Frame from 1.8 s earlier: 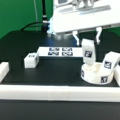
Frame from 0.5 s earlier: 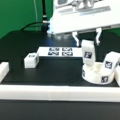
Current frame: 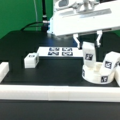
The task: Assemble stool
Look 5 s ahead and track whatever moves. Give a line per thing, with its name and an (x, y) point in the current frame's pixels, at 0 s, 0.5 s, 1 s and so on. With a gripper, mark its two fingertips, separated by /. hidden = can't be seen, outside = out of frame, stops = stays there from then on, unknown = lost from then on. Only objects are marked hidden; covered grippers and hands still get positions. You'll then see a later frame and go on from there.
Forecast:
white tagged stool leg: (89, 55) (90, 56) (89, 57) (88, 57) stops
gripper: (83, 49)/(94, 47) (83, 50)/(95, 49) (83, 50)/(95, 48) (78, 51)/(99, 49) (74, 46)/(97, 43) (72, 39)/(95, 36) (75, 41)/(97, 37) (77, 42)/(99, 38) (77, 41)/(99, 36) (77, 42)/(98, 36) (80, 45)/(93, 35)

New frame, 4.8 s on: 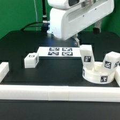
white tagged stool leg: (87, 57) (87, 57) (87, 57) (87, 57) (87, 58) (86, 58) (87, 58) (89, 58) (90, 59) (92, 59) (93, 59)
white tagged stool leg: (110, 63) (110, 63) (110, 63) (110, 63) (110, 63) (110, 64) (110, 66) (109, 69) (107, 70) (105, 72) (105, 72)
round white stool seat: (99, 73) (99, 73) (99, 73) (98, 73) (98, 73) (97, 74) (99, 75) (100, 77) (101, 78) (102, 79) (102, 79)
gripper: (79, 45)/(95, 35) (82, 46)/(90, 35) (84, 51)/(89, 40) (84, 55)/(89, 44) (83, 57)/(88, 46) (85, 56)/(88, 50) (84, 56)/(88, 50) (84, 55)/(92, 50) (84, 55)/(95, 51) (88, 54)/(99, 51) (88, 54)/(99, 51)

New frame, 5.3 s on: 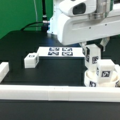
white tagged stool leg: (93, 59) (94, 59) (97, 58) (100, 58) (105, 57) (108, 57) stops
white tagged stool leg: (105, 72) (103, 72) (98, 71) (93, 70) (89, 67) (88, 65) stops
gripper: (88, 54)/(99, 51) (89, 53)/(101, 52) (91, 52)/(103, 53) (94, 52)/(106, 53) (99, 51)/(109, 53) (101, 50)/(112, 54) (98, 47)/(116, 52) (98, 43)/(118, 46) (98, 45)/outside (100, 47)/outside (104, 48)/(118, 41)

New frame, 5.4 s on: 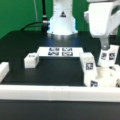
white tagged stool leg: (88, 65) (88, 65) (88, 65) (88, 65) (88, 65) (88, 65) (88, 65) (87, 64) (85, 64) (85, 63) (85, 63)
round white stool seat: (101, 78) (101, 78) (101, 78) (101, 78) (101, 78) (101, 78) (101, 78) (100, 78) (98, 77) (97, 77) (97, 77)
gripper: (107, 49)/(113, 42) (112, 50)/(108, 44) (114, 51)/(103, 45) (113, 50)/(102, 44) (112, 50)/(101, 44) (113, 53)/(103, 47) (111, 54)/(104, 49) (109, 53)/(104, 50) (104, 54)/(103, 49) (102, 54)/(105, 50) (100, 54)/(107, 50)

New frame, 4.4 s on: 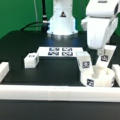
white tagged stool leg: (106, 57) (106, 57) (106, 57) (108, 57) (109, 57) (110, 57) (110, 57) (110, 57) (110, 57) (110, 57) (108, 57)
white tagged stool leg: (85, 64) (85, 63) (84, 62) (86, 60) (89, 58) (91, 57) (92, 56) (92, 56) (92, 56) (95, 55) (96, 54)
round white stool seat: (97, 77) (97, 77) (97, 76) (98, 75) (98, 74) (99, 74) (99, 74) (99, 73) (99, 73) (98, 71) (98, 71)
gripper: (102, 54)/(105, 50) (100, 54)/(107, 50) (100, 53)/(109, 50) (101, 52)/(112, 51) (104, 52)/(115, 51) (106, 51)/(118, 52) (106, 51)/(118, 52) (108, 51)/(118, 53) (110, 50)/(119, 53) (112, 50)/(118, 54) (112, 50)/(118, 55)

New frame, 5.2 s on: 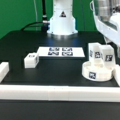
gripper: (111, 49)/(119, 55) (110, 43)/outside (109, 43)/outside (107, 42)/outside (105, 44)/outside (106, 46)/outside (108, 47)/outside (112, 49)/(115, 41) (114, 51)/(107, 44) (112, 53)/(106, 47) (110, 53)/(107, 49)

